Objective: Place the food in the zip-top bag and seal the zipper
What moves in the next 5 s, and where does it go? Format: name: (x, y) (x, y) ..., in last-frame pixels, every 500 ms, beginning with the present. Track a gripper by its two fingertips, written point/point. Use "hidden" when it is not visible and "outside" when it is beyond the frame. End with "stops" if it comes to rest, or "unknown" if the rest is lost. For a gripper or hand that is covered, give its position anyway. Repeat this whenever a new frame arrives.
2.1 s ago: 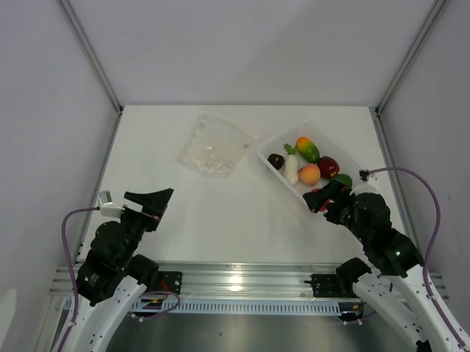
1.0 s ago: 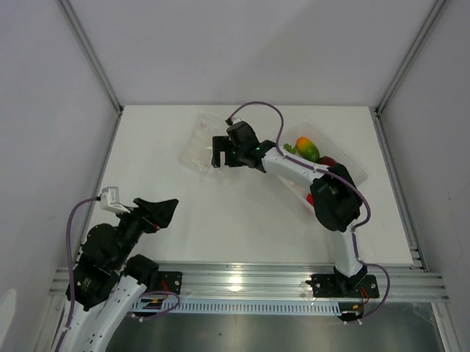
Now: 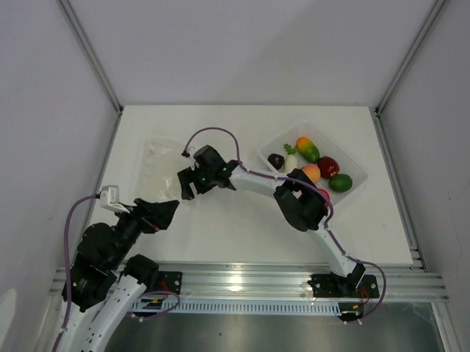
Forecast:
clear zip-top bag: (170, 170) (164, 183) (162, 190) (163, 197) (187, 198) (210, 198) (208, 200) (208, 200) (208, 200) (205, 204) (195, 213)
robot's left gripper: (159, 202)/(176, 199) (151, 202)/(168, 200) (152, 202)/(170, 199) (155, 202)/(174, 195) (159, 207)/(177, 194) (164, 210)/(182, 196) (156, 206)/(174, 197) (168, 206)/(185, 199) (174, 204)/(192, 198) stops
robot's right gripper: (185, 197)/(200, 188) (197, 184)/(212, 177) (193, 207)/(206, 199) (199, 209)/(199, 209) (231, 212)/(231, 212) (216, 240)/(222, 238) (216, 203)/(233, 196) (224, 179)/(235, 173) (224, 179)/(232, 174) (221, 190)/(226, 187) (219, 200)/(219, 200)

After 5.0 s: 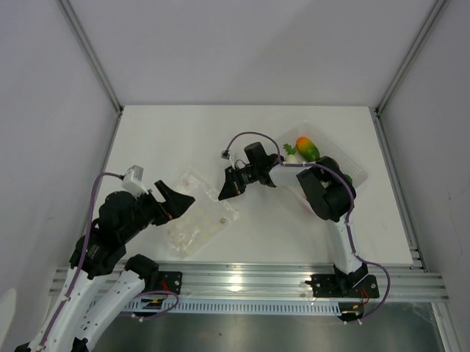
clear zip-top bag: (196, 213) (186, 217) (184, 220) (182, 223) (181, 226) (182, 225) (184, 224) (188, 224) (190, 225) stops
robot's left gripper: (175, 205)/(193, 197) (169, 206)/(186, 195) (167, 211)/(183, 198) (177, 212)/(195, 202) (186, 214)/(199, 210) (195, 211)/(196, 211) (194, 210)/(194, 210) (194, 212)/(194, 212) (196, 212)/(196, 212) (201, 213)/(201, 213) (202, 215)/(202, 215)
robot's right gripper: (219, 199)/(219, 199) (205, 206)/(205, 206) (196, 226)/(196, 226) (195, 230)/(195, 230) (195, 229)/(195, 229) (196, 228)/(196, 228) (202, 230)/(213, 219) (223, 210)/(248, 201) (282, 172)/(309, 177) (315, 172)/(340, 183) (308, 182)/(331, 193)

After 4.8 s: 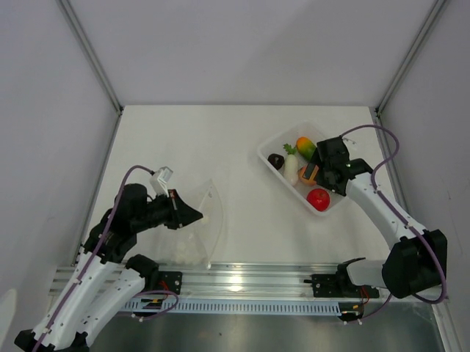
red tomato: (318, 199) (318, 199) (317, 200) (317, 199) (315, 189) (286, 189) (237, 220) (221, 228) (216, 229) (214, 229) (207, 229)
robot's right gripper: (311, 177)/(335, 188) (308, 187)/(331, 197) (306, 193)/(329, 204) (307, 195)/(326, 204) (312, 185)/(330, 194) (292, 181)/(308, 183) (235, 228)/(246, 216) (220, 237)/(228, 222) (215, 237)/(226, 223) (210, 237)/(223, 222) (211, 234)/(226, 220)

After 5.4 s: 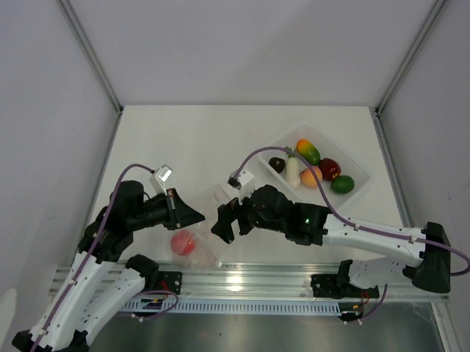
green lime: (342, 184) (342, 184) (342, 184) (342, 184) (342, 184) (340, 183) (339, 182) (336, 180) (309, 178) (256, 190) (232, 206)
robot's left gripper: (204, 216)/(204, 216) (205, 215)/(205, 215) (204, 213)/(204, 213) (209, 210)/(209, 210) (212, 206)/(212, 206) stops
robot's right gripper: (212, 229)/(232, 213) (245, 179)/(272, 177) (314, 153)/(338, 166) (324, 166)/(347, 178) (333, 172)/(354, 185) (337, 175)/(351, 185) (334, 175)/(350, 186) (333, 177)/(347, 186) (304, 162)/(321, 168) (246, 190)/(262, 186) (219, 204)/(235, 205)

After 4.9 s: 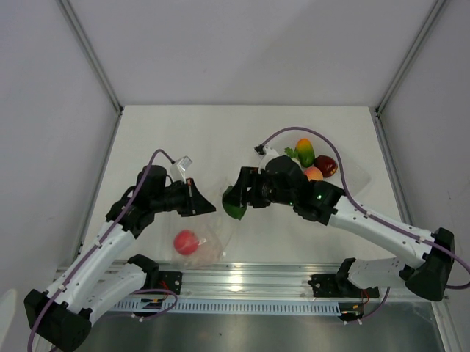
green lime: (234, 203) (226, 213) (210, 226) (182, 216) (181, 216) (181, 215) (181, 215) (180, 215) (182, 215) (183, 215) (186, 215)
orange peach: (312, 177) (312, 177) (312, 177) hidden (312, 177) (313, 178) (312, 178) (316, 173) (300, 177) (266, 204) (240, 217)
robot's right gripper: (225, 199)/(240, 198) (217, 207)/(233, 209) (217, 206)/(241, 207) (266, 171)/(291, 178) (304, 168)/(327, 179) (312, 167)/(331, 180) (302, 172)/(321, 185) (306, 170)/(322, 182) (308, 166)/(326, 176) (259, 209)/(271, 201) (233, 235)/(241, 221)

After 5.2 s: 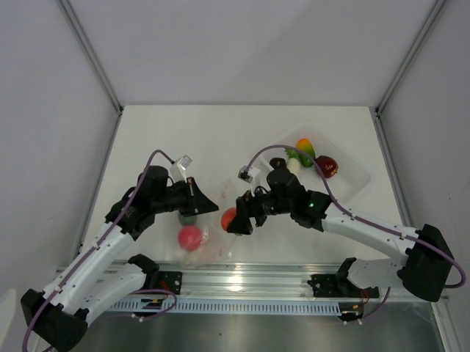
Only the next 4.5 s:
orange peach: (233, 220) (210, 229) (203, 223) stops
dark red apple: (326, 166) (326, 166) (326, 166) hidden (326, 166) (323, 165) (322, 166) (315, 163) (304, 158) (264, 199)
robot's right gripper: (228, 230)/(238, 217) (218, 228)/(233, 213) (231, 214)/(249, 200) (287, 160)/(311, 166) (316, 155)/(337, 167) (317, 151)/(335, 167) (318, 157)/(334, 172) (319, 154)/(337, 169) (298, 147)/(317, 153) (244, 208)/(254, 192)

